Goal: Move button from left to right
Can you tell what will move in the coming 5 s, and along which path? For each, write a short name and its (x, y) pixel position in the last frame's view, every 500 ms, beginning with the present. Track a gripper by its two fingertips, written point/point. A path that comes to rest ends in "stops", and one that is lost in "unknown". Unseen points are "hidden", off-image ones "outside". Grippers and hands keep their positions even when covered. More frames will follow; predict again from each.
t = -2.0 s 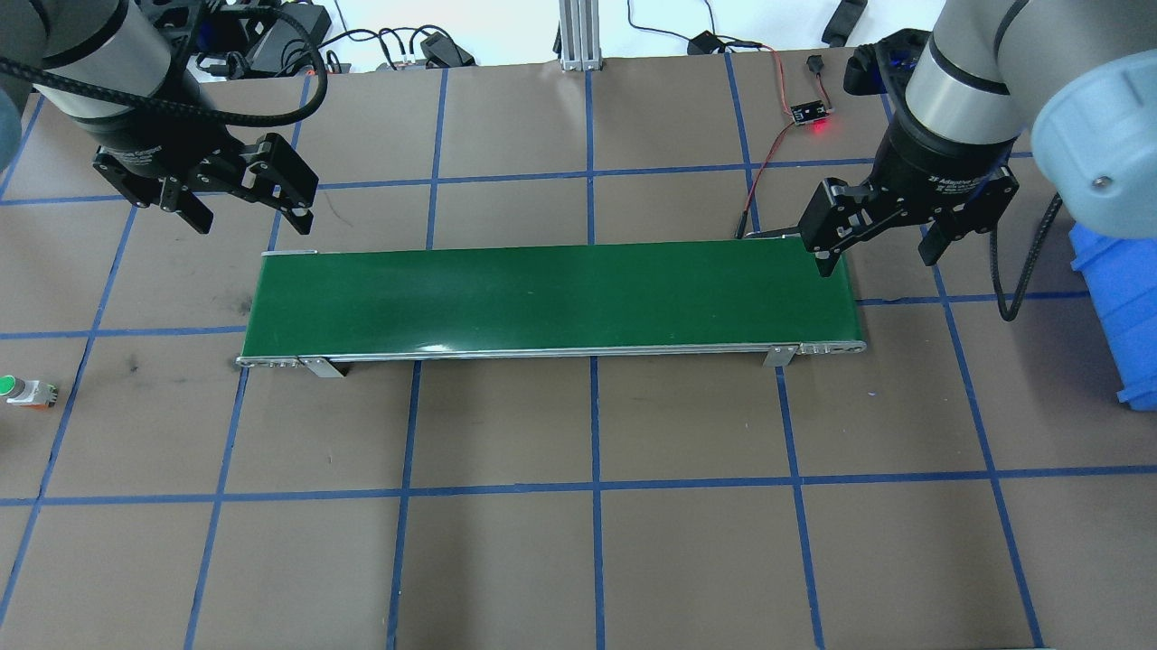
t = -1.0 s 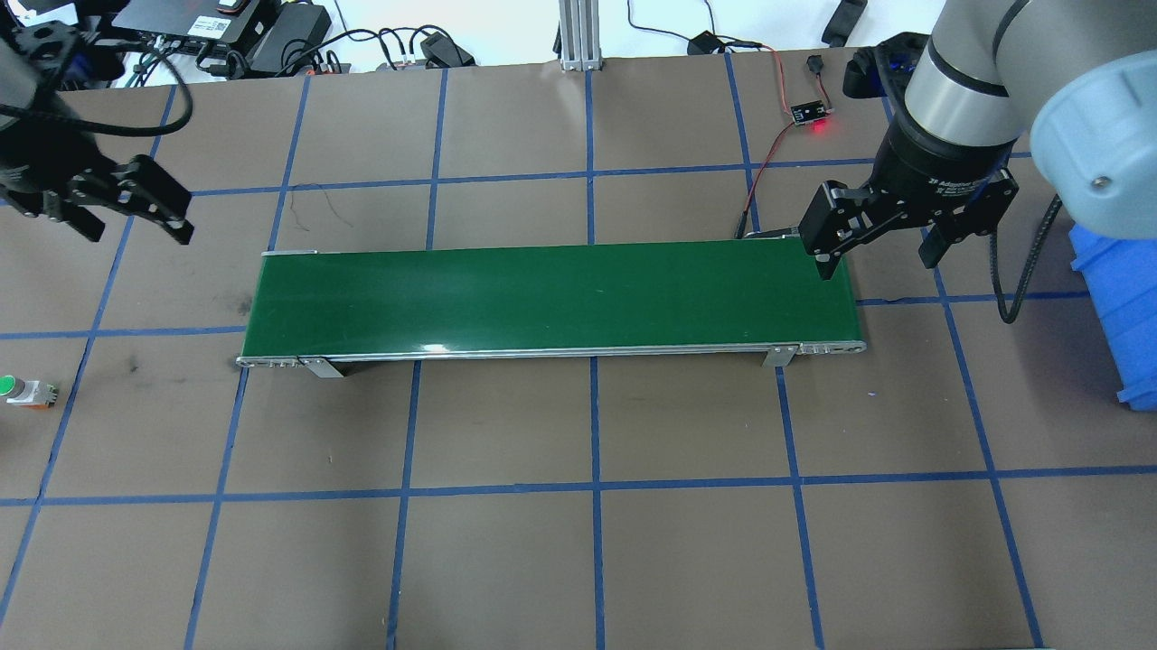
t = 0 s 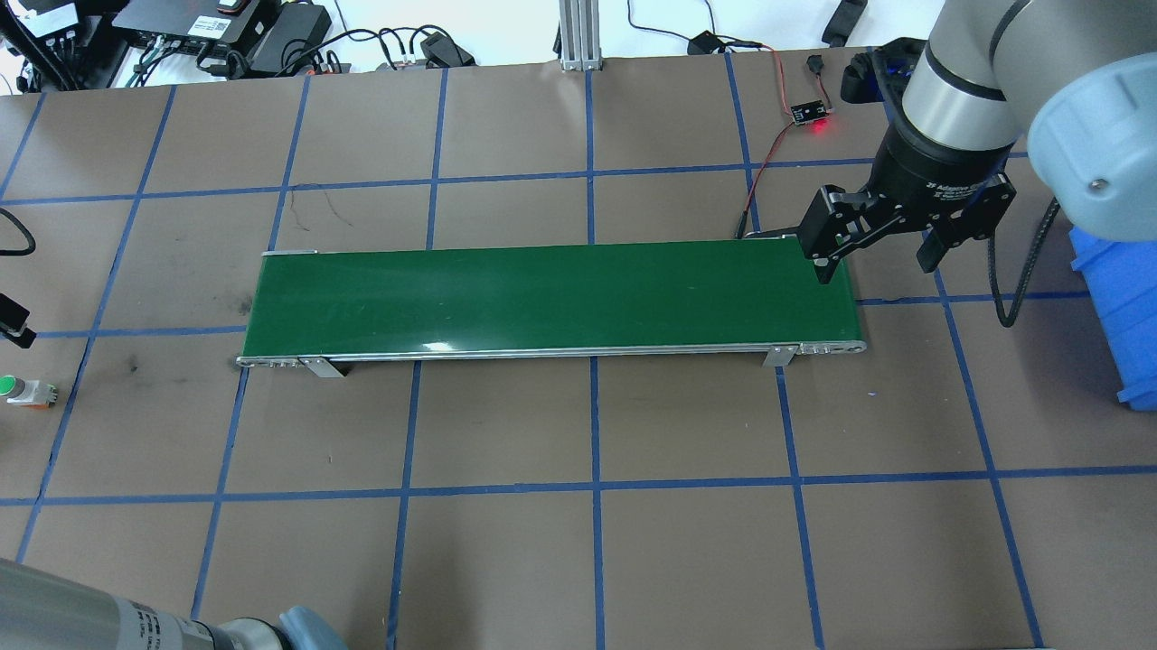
green push button with white body: (27, 390) (27, 390) (27, 390) (27, 390) (26, 390) (13, 387) (9, 349) (84, 274) (248, 242) (281, 255) (287, 262)
left gripper: (0, 341)/(27, 345) (0, 357)/(37, 361) (0, 372)/(53, 374) (0, 378)/(59, 383) (0, 383)/(53, 392) (0, 383)/(40, 392) (4, 345)/(36, 355) (61, 270)/(114, 281) (221, 236)/(275, 245) (255, 250)/(304, 259) (258, 257)/(308, 265)

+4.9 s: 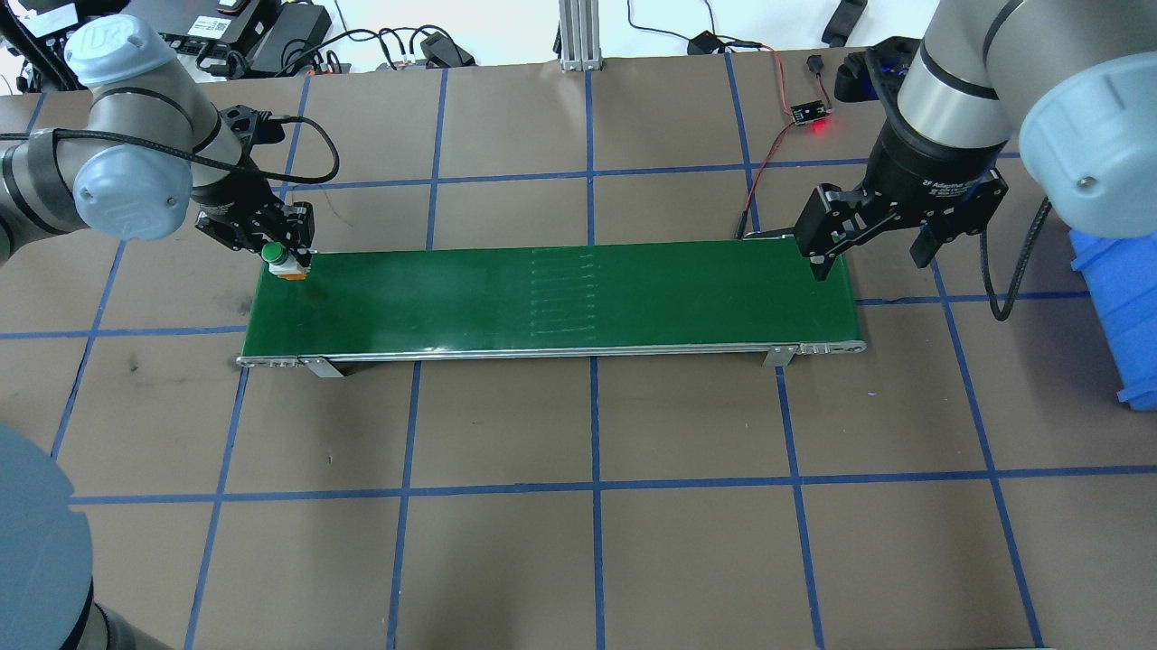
green push button with white body: (284, 260) (303, 275) (334, 280) (381, 278) (411, 276) (458, 276) (494, 275) (541, 273) (584, 272) (625, 271) (662, 270)
left gripper: (258, 255)/(306, 264) (258, 273)/(320, 273) (249, 274)/(331, 271) (233, 267)/(327, 261) (235, 257)/(329, 251) (267, 259)/(360, 259) (287, 265)/(377, 265) (302, 267)/(390, 269) (302, 272)/(390, 273) stops
right gripper: (819, 278)/(920, 265) (820, 278)/(920, 264) (818, 276)/(915, 260) (778, 262)/(865, 250) (761, 264)/(841, 261) (767, 267)/(842, 269) (746, 258)/(820, 262) (727, 256)/(801, 260) (702, 248)/(776, 258) (672, 245)/(745, 259) (653, 255)/(725, 268)

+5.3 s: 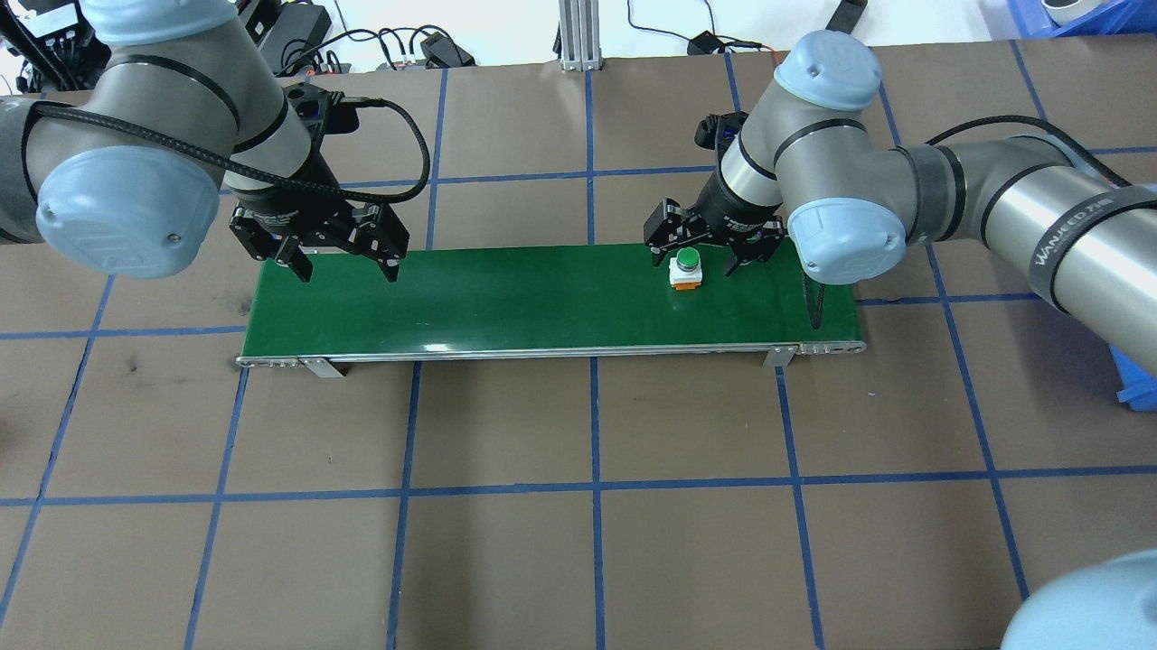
green push button with white body: (685, 269) (722, 268) (828, 236) hidden hidden hidden hidden hidden hidden hidden hidden
right gripper: (656, 264)/(729, 274) (697, 270)/(751, 273) (808, 239)/(851, 235) outside outside outside outside outside outside outside outside

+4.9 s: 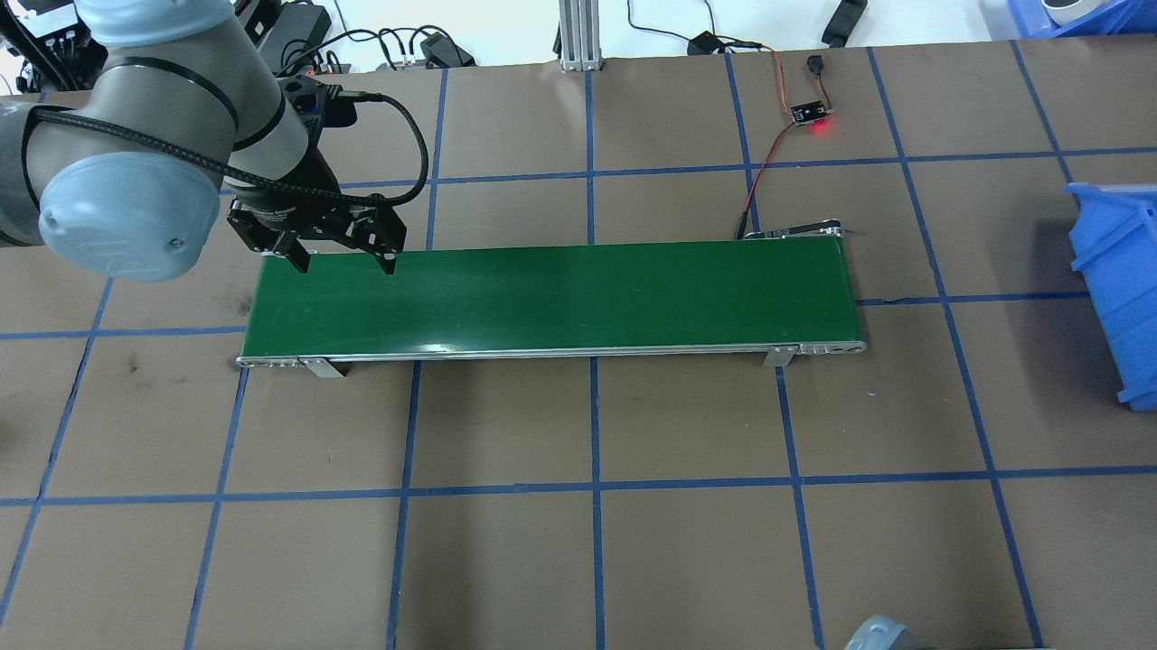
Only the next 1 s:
right gripper: outside (992, 208)/(1087, 172) (734, 253)/(837, 235)

